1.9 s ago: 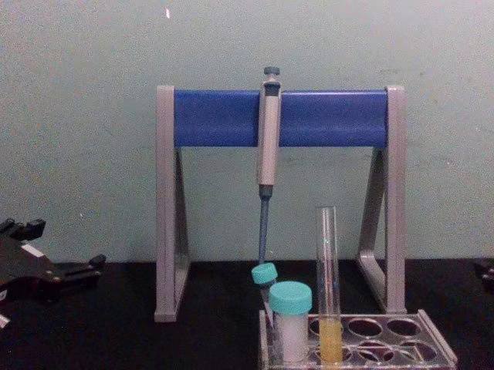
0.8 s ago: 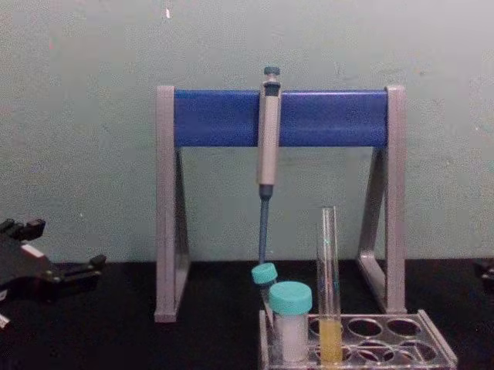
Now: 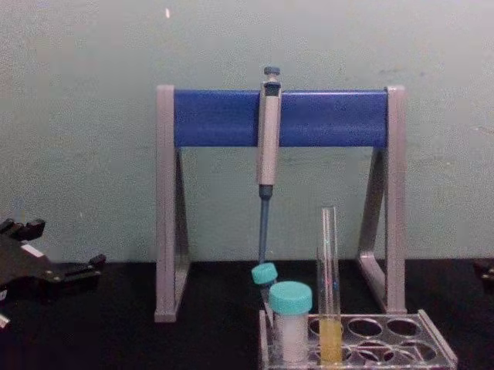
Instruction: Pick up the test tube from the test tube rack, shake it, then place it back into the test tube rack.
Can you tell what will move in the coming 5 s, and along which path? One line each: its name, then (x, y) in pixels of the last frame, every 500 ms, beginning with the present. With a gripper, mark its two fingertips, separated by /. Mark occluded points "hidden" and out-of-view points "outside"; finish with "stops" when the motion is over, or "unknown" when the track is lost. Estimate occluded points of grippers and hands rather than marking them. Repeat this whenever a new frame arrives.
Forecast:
robot's right gripper: (480, 265)/outside (480, 265)/outside (480, 265)/outside (482, 268)/outside (460, 276)/outside (385, 274)/(439, 248) (332, 268)/(383, 246) (306, 263)/(355, 243) (295, 268)/(343, 248) (294, 268)/(342, 249) (302, 263)/(334, 251)

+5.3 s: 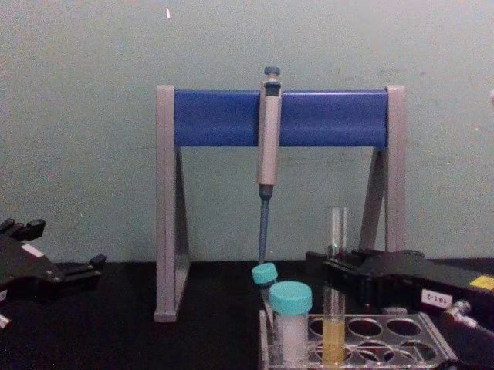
glass test tube with yellow liquid: (335, 298) (338, 297) (333, 294) (326, 290) (338, 238) (346, 185) (349, 177) (347, 180) (342, 189) (340, 190) (368, 177)
robot's right gripper: (310, 260)/(328, 253) (314, 259)/(326, 254) (307, 257)/(319, 251) (300, 252)/(312, 245) (311, 194)/(323, 188) (323, 141)/(336, 136) (315, 133)/(328, 129) (361, 135)/(374, 130) (358, 155)/(371, 150) (316, 143)/(329, 139) (350, 131)/(364, 127)

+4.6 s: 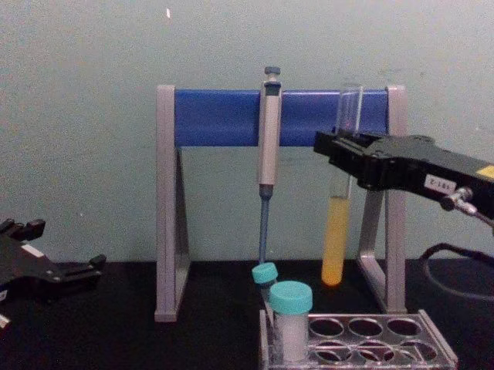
glass test tube with yellow liquid: (341, 184) (375, 175) (407, 197) (367, 194) (362, 180) (377, 174) (373, 184) (358, 196) (347, 195) (361, 183) (371, 180)
robot's right gripper: (321, 138)/(334, 135) (358, 131)/(371, 127) (382, 151)/(395, 146) (340, 156)/(352, 151) (341, 128)/(354, 125) (359, 129)/(372, 126) (384, 137)/(397, 133) (368, 160)/(380, 156) (318, 144)/(331, 140) (347, 137)/(360, 134) (353, 135)/(366, 132)

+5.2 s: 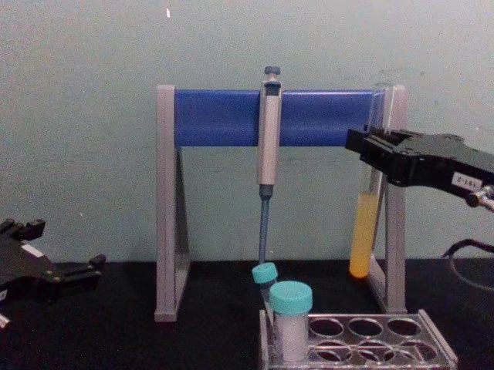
glass test tube with yellow liquid: (371, 180) (364, 193) (357, 206) (350, 224) (345, 245) (341, 255) (337, 272) (335, 287) (335, 295) (332, 298) (323, 298)
robot's right gripper: (353, 136)/(366, 132) (350, 133)/(363, 129) (335, 142)/(346, 136) (323, 173)/(333, 167) (321, 193)/(331, 187) (316, 205)/(327, 198) (314, 229)/(325, 222) (310, 248)/(321, 241) (310, 261)/(321, 254) (309, 263)/(320, 257) (302, 267)/(323, 254)

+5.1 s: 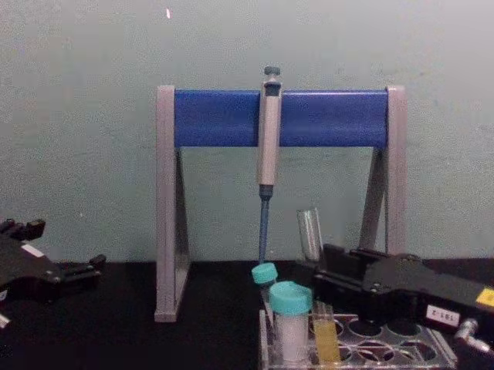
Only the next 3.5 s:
robot's right gripper: (300, 268)/(324, 253) (291, 275)/(334, 248) (300, 235)/(345, 209) (419, 142)/(479, 126) (450, 256)/outside (443, 317)/outside stops

